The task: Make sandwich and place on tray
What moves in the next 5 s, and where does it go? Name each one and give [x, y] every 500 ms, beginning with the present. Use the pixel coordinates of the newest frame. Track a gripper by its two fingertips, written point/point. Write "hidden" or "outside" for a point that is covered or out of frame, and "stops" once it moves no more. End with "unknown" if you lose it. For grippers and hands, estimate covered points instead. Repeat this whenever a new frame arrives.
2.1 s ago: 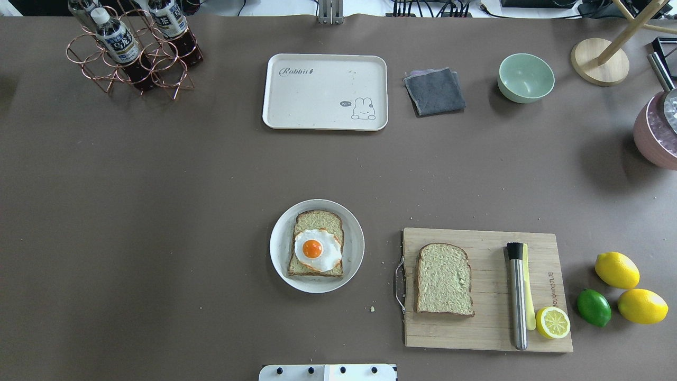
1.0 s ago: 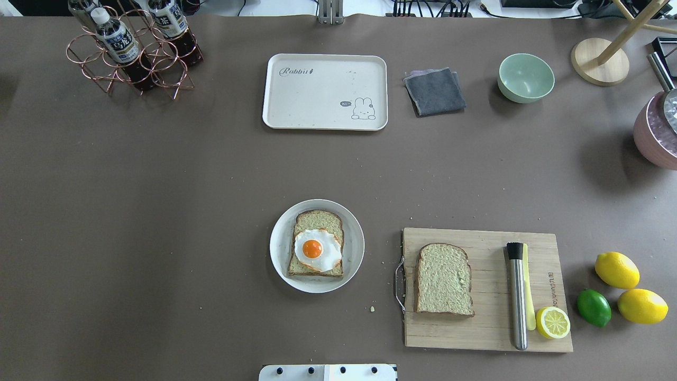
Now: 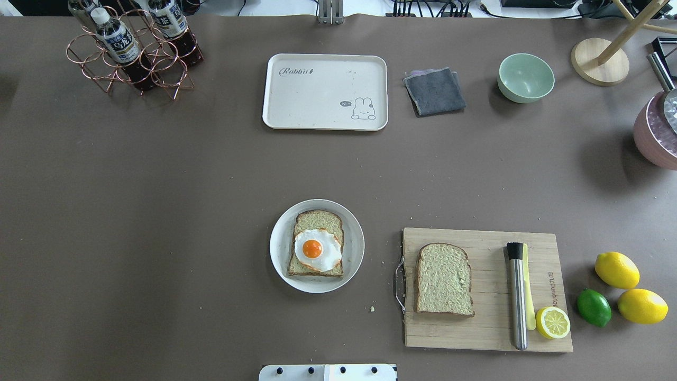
robot's right gripper: outside outside outside outside outside outside outside [641, 199]/[673, 189] [561, 213]/[596, 211] [479, 228]/[515, 232] [454, 248]/[488, 254]

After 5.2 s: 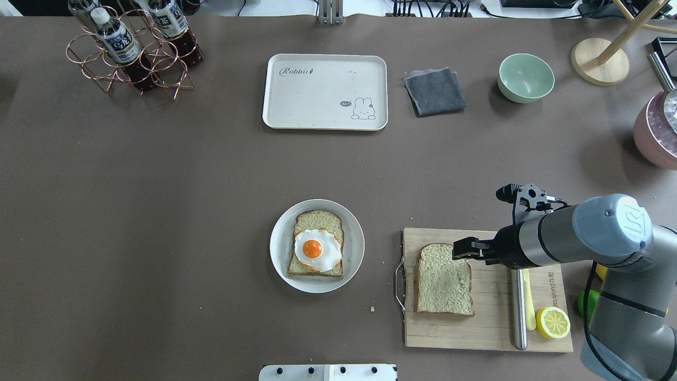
plain bread slice: [444, 279] [444, 279] [444, 279] [443, 280] [440, 280] [425, 275] [376, 263] [335, 252] [323, 247] [317, 245] [315, 243]
robot's right gripper: [454, 254]/[486, 258] [452, 261]/[481, 264] [454, 264]/[476, 267] [458, 267]/[469, 268] [457, 267]/[460, 267] [446, 262]/[449, 262] [394, 249]/[396, 249] [348, 236]/[351, 237] [341, 233]/[343, 233] [337, 231]/[339, 232] [335, 229]/[337, 229]

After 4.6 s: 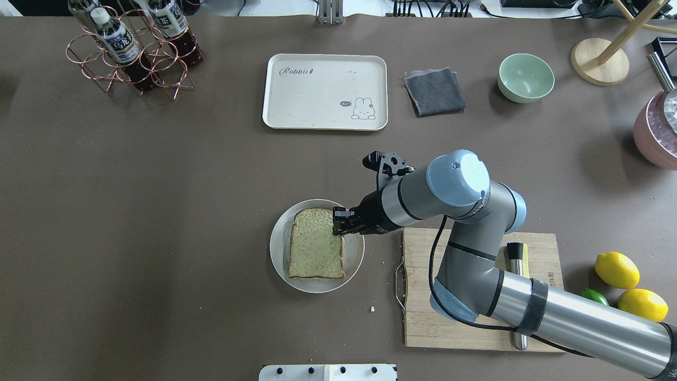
plain bread slice: [316, 244] [315, 243] [313, 243] [313, 243] [313, 243] [313, 243] [313, 243] [313, 243] [313, 243] [315, 233] [315, 220]
round white plate: [317, 246] [317, 246] [317, 246] [317, 246] [317, 246] [317, 246] [317, 246] [317, 246] [317, 245] [321, 242] [322, 232]
plain bread slice: [316, 244] [316, 244] [316, 244] [316, 244] [316, 244] [316, 244] [316, 244] [316, 244] [316, 244] [321, 239] [322, 228]
fried egg: [317, 250] [317, 250] [317, 250] [317, 250] [317, 250] [317, 250] [317, 250] [317, 250] [317, 250] [324, 243] [326, 231]
robot's left gripper: outside outside outside outside [9, 193]/[43, 188] [144, 214]/[179, 209] [230, 221]/[262, 218] [261, 231]/[284, 229] [267, 236]/[285, 235] [271, 238]/[284, 238] [278, 232]/[279, 232]
robot's right gripper: [336, 231]/[338, 231] [335, 229]/[337, 229] [326, 226]/[343, 230] [329, 208]/[363, 217] [380, 177]/[413, 188] [460, 152]/[490, 161] [520, 150]/[548, 156] [530, 152]/[557, 158] [528, 155]/[556, 160] [529, 156]/[557, 162] [534, 155]/[562, 160]

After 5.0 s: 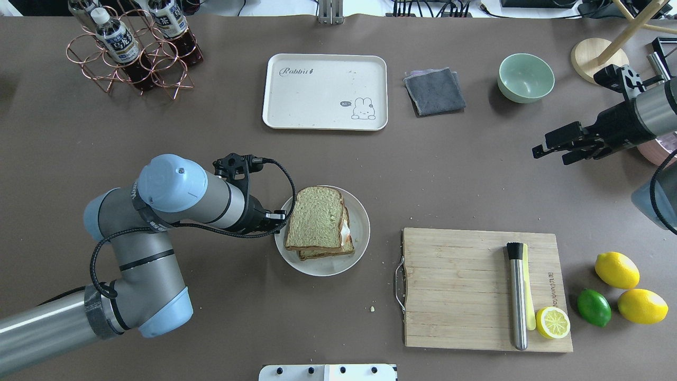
plain bread slice: [315, 219] [313, 163] [316, 111] [324, 79] [321, 74] [320, 76] stops
round white plate: [322, 231] [319, 174] [322, 120] [330, 88] [327, 82] stops
plain bread slice: [322, 226] [319, 171] [322, 119] [329, 88] [326, 82] stops
fried egg: [326, 230] [324, 173] [326, 120] [332, 88] [329, 83] stops
robot's left gripper: [278, 230]/[279, 230] [274, 179]/[274, 179] [279, 124]/[280, 124] [288, 97]/[289, 97] [287, 91]/[288, 91] [280, 90]/[292, 86] [226, 95]/[261, 89] [146, 81]/[187, 87] [7, 68]/[46, 81] outside outside
robot's right gripper: [535, 155]/[563, 160] [551, 157]/[579, 163] [585, 170]/[613, 173] [598, 182]/[628, 184] [598, 182]/[628, 185] [597, 180]/[626, 182] [603, 163]/[635, 164] [657, 141]/outside outside outside outside

